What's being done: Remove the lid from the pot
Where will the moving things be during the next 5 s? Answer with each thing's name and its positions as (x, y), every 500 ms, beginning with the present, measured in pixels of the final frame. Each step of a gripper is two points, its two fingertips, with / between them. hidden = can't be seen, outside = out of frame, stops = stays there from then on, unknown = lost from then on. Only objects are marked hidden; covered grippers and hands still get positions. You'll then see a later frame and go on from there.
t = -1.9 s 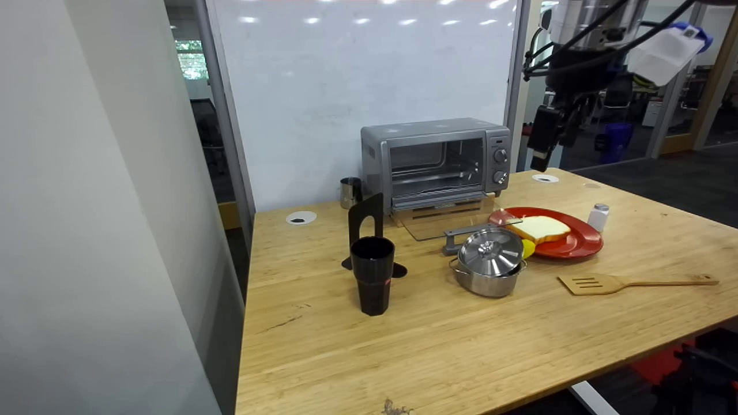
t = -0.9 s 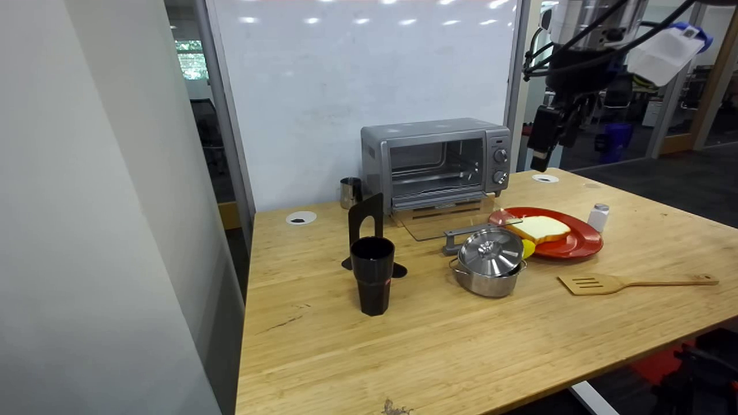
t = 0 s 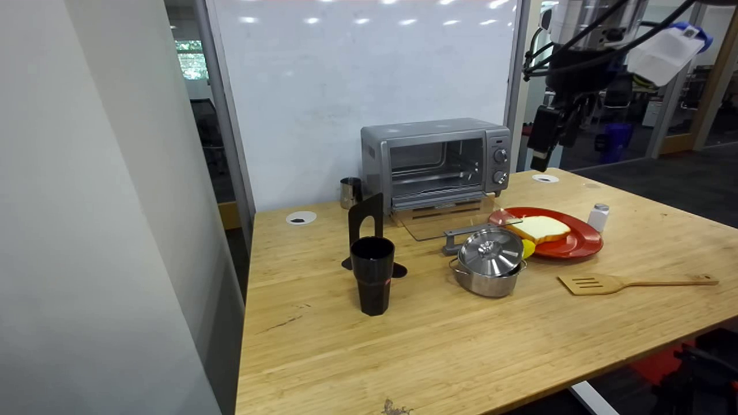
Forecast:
gripper: (562, 144)/(539, 167) (563, 142)/(539, 163) (539, 129)/(531, 147) (493, 156)/(501, 173) (486, 194)/(510, 208) (497, 215)/(532, 224) (486, 212)/(526, 216) (453, 209)/(490, 221) (453, 211)/(483, 230) (462, 221)/(493, 241) (464, 223)/(494, 243)

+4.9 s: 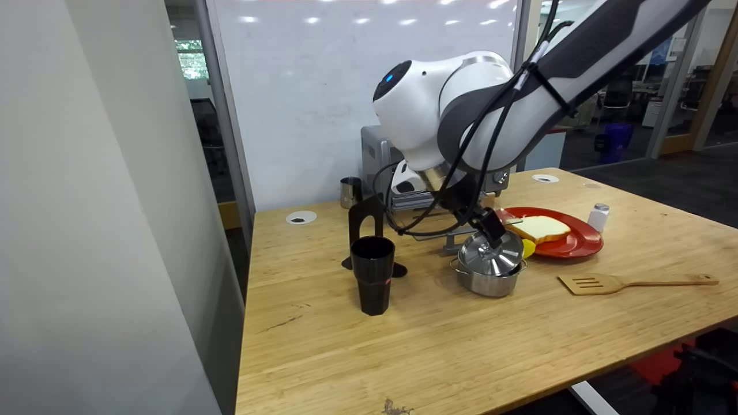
gripper: (464, 223)/(494, 243) (464, 223)/(494, 244) (463, 224)/(494, 245) (465, 230)/(497, 251) (472, 238)/(505, 258) (475, 236)/(509, 256) (477, 230)/(510, 250) (474, 229)/(507, 248) (467, 235)/(501, 255) (472, 244)/(495, 258) (479, 250)/(483, 253)

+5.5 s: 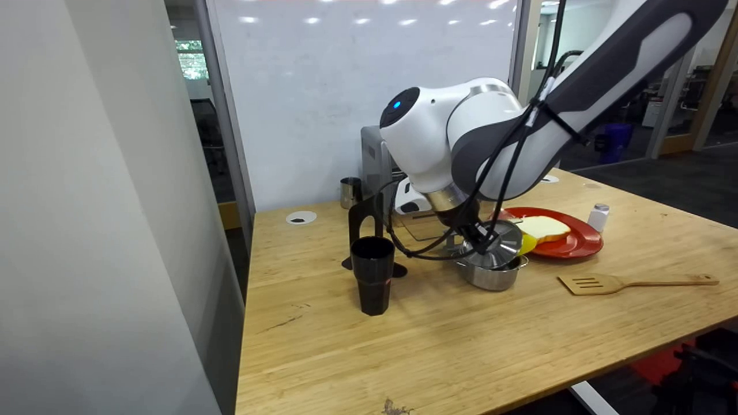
silver pot lid: (492, 244) (490, 221) (519, 196) (572, 184) (605, 183) (625, 185) (635, 201) (634, 223) (638, 238) (651, 248) (665, 251)
gripper: (479, 249)/(480, 249) (470, 228)/(471, 229) (497, 195)/(497, 196) (554, 177)/(554, 179) (595, 174)/(595, 174) (616, 174)/(616, 174) (627, 188)/(626, 188) (625, 212)/(624, 212) (628, 226)/(627, 226) (641, 240)/(640, 239) (654, 241)/(653, 241)

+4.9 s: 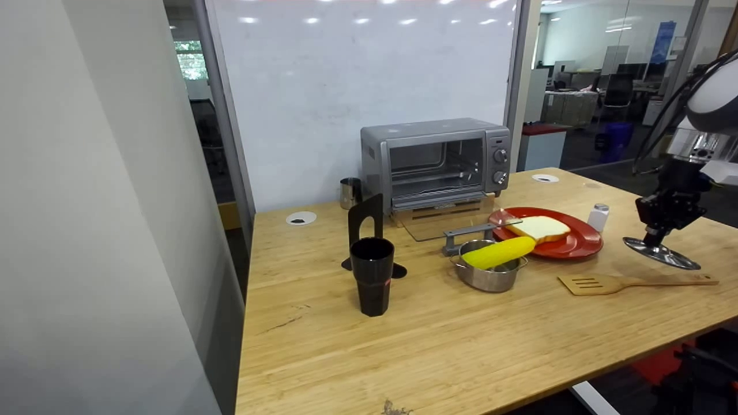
silver pot lid: (662, 254) (668, 248) (670, 243) (669, 243) (665, 242) (660, 241) (649, 243) (638, 247) stops
gripper: (651, 243)/(649, 243) (659, 235)/(658, 235) (659, 233)/(657, 233) (658, 233)/(657, 233) (660, 229)/(659, 230) (655, 230)/(654, 230) (642, 234)/(640, 234) (629, 236)/(628, 237) (632, 236)/(618, 239) (651, 219)/(621, 231) (654, 183)/(626, 200)

